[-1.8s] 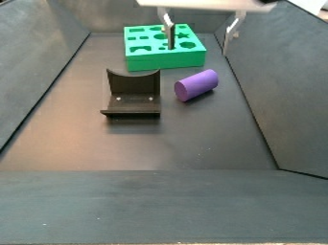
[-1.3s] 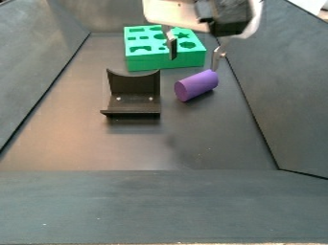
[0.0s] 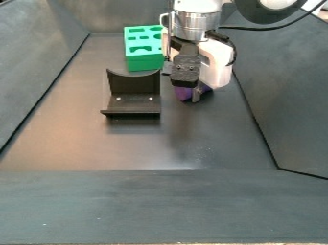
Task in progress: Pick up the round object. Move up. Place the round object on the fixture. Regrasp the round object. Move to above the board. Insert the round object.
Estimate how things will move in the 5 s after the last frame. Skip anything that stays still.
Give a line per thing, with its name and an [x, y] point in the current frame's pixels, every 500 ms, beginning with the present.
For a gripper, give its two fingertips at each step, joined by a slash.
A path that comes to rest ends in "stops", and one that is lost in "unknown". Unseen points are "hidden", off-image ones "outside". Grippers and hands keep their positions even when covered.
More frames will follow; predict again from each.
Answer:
purple cylinder: [196, 85] [195, 84] [195, 84] [197, 69] [199, 52] [202, 27] [194, 13] [173, 9] [158, 11] [151, 15] [140, 18]
gripper: [182, 90]/[194, 100] [182, 91]/[191, 98] [182, 90]/[192, 97] [182, 80]/[192, 86] [183, 62]/[194, 68] [186, 38]/[197, 43] [182, 20]/[197, 25] [162, 20]/[180, 24] [144, 20]/[164, 23] [140, 27]/[161, 28] [129, 32]/[150, 32]

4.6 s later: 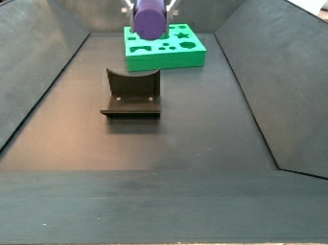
purple cylinder: [150, 16] [137, 19] [130, 29] [133, 46] hidden hidden [130, 85] stops
gripper: [138, 30]/[159, 31] [127, 32]/[148, 32] [121, 37]/[142, 36] [125, 68]/[143, 67] [125, 94]/[142, 94] [117, 98]/[147, 98] [110, 82]/[149, 82] [105, 58]/[148, 57] [105, 28]/[148, 26] [108, 8]/[150, 5] [107, 11]/[150, 5]

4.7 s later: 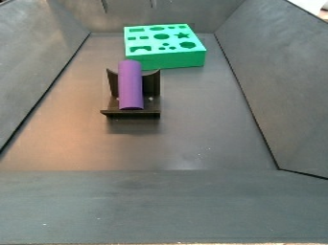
purple cylinder: [130, 85] [130, 85] [130, 85] [130, 85] [130, 85] [130, 85] [130, 85] [131, 83] [133, 78] [133, 53] [133, 24]
gripper: [107, 10]/[150, 5] [107, 12]/[150, 6] [107, 10]/[151, 6] [107, 8]/[153, 5] [106, 8]/[153, 5] [114, 42]/[156, 38] [116, 69]/[155, 66] [116, 83]/[153, 80] [126, 76]/[143, 75] [125, 50]/[143, 50] [125, 19]/[145, 19]

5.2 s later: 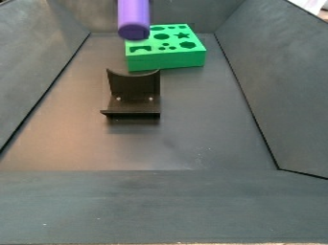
purple cylinder: [134, 7] [136, 1] hidden hidden hidden hidden hidden hidden hidden hidden [162, 5]
gripper: [124, 3]/[146, 3] outside outside outside outside outside outside outside outside outside outside

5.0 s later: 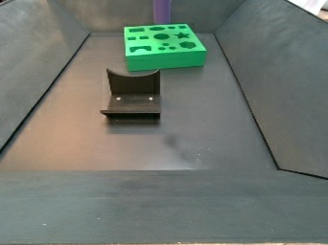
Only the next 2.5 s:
purple cylinder: [162, 5] [160, 9] [160, 15] [161, 21] [161, 27] [161, 32]
gripper: outside [153, 2]/[165, 1] [152, 8]/[164, 7] [153, 16]/[165, 15] [154, 25]/[165, 24] [154, 28]/[165, 27]

